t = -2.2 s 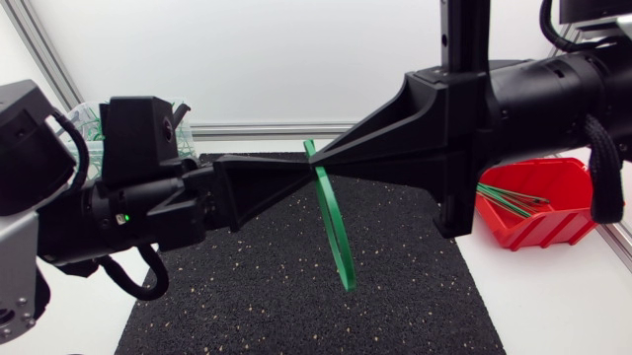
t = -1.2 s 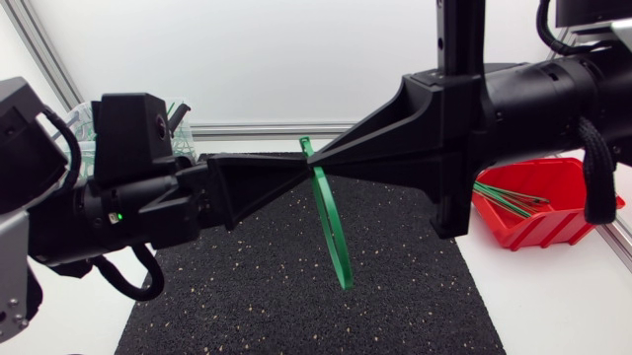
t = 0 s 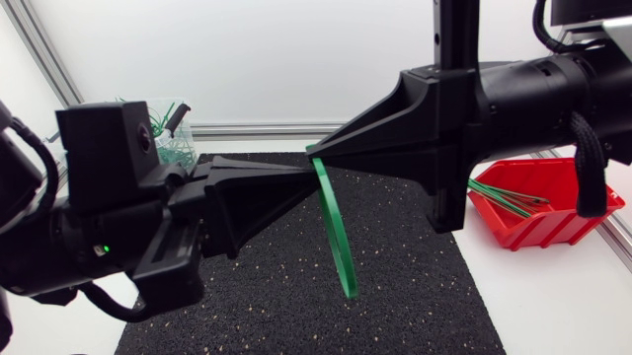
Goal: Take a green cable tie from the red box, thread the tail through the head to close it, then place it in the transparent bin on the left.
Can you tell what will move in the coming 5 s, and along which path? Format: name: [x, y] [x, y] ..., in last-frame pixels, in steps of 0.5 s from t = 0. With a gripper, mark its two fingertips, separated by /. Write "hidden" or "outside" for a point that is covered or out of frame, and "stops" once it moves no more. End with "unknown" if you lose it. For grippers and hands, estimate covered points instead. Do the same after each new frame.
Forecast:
green cable tie: [334, 221] [327, 222] [331, 203] [326, 212] [325, 211] [321, 210] [328, 217] [335, 230] [334, 227] [330, 220] [325, 215]
robot's left gripper: [326, 180]/[326, 180] [322, 180]/[323, 180] [312, 169]/[312, 169] [313, 171]/[313, 171] [311, 169]/[311, 169] [308, 168]/[308, 168] [314, 176]/[314, 176] [324, 190]/[324, 190] [324, 195]/[324, 195] [321, 192]/[321, 192] [314, 181]/[314, 181]
robot's right gripper: [303, 156]/[303, 156] [297, 158]/[299, 166] [311, 127]/[318, 163] [311, 132]/[319, 169] [300, 146]/[309, 179] [293, 163]/[299, 180] [300, 170]/[300, 171] [301, 169]/[301, 170] [300, 172]/[300, 173] [296, 164]/[304, 188] [308, 151]/[317, 179]

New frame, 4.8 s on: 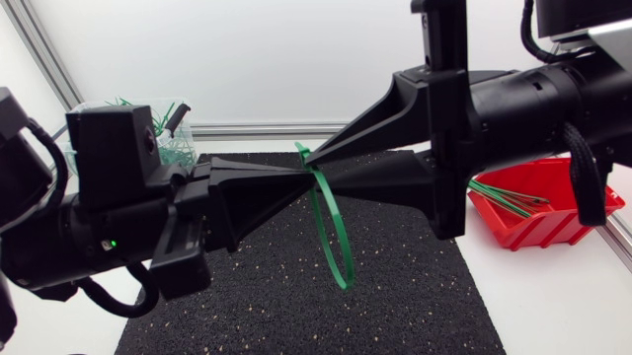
green cable tie: [328, 216] [324, 222] [332, 225] [326, 228] [323, 234] [323, 236] [325, 238] [328, 246] [322, 249] [318, 251] [318, 253]
robot's left gripper: [316, 181]/[316, 181] [311, 181]/[311, 182] [316, 188]/[316, 188] [314, 188]/[314, 188] [314, 193]/[314, 193] [315, 194]/[315, 194] [317, 197]/[317, 197] [323, 204]/[323, 204] [318, 215]/[319, 215] [315, 219]/[315, 220] [315, 226]/[315, 226]
robot's right gripper: [300, 160]/[309, 188] [315, 146]/[322, 174] [285, 148]/[295, 175] [295, 139]/[304, 164] [302, 116]/[311, 143] [283, 132]/[292, 155] [280, 153]/[288, 172] [284, 166]/[285, 168] [282, 177]/[282, 177] [281, 187]/[281, 187] [282, 198]/[282, 198]

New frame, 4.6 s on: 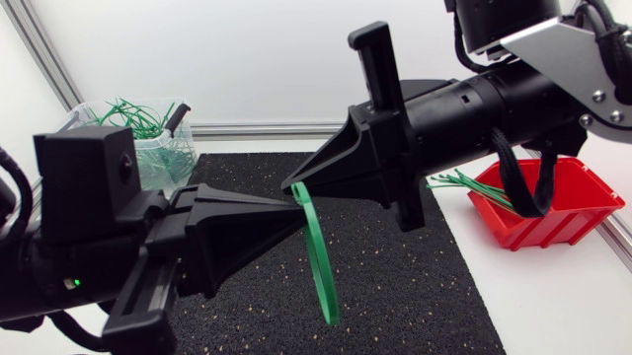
green cable tie: [317, 251] [318, 253] [325, 245] [291, 202] [167, 121] [98, 75] [111, 109] [118, 120] stops
robot's left gripper: [315, 221]/[315, 221] [316, 228]/[316, 228] [318, 211]/[318, 211] [279, 183]/[279, 183] [157, 110]/[157, 110] [67, 49]/[67, 49] [69, 77]/[105, 82] [43, 64]/[96, 71] [35, 95]/[93, 103] [46, 156]/[105, 161] [60, 189]/[116, 191]
robot's right gripper: [281, 189]/[281, 189] [283, 199]/[283, 199] [296, 213]/[313, 232] [354, 189]/[387, 198] [429, 159]/[476, 153] [488, 125]/[545, 116] [505, 133]/[566, 124] [533, 113]/[598, 106] [562, 126]/outside [543, 175]/[608, 173] [507, 205]/[561, 204]

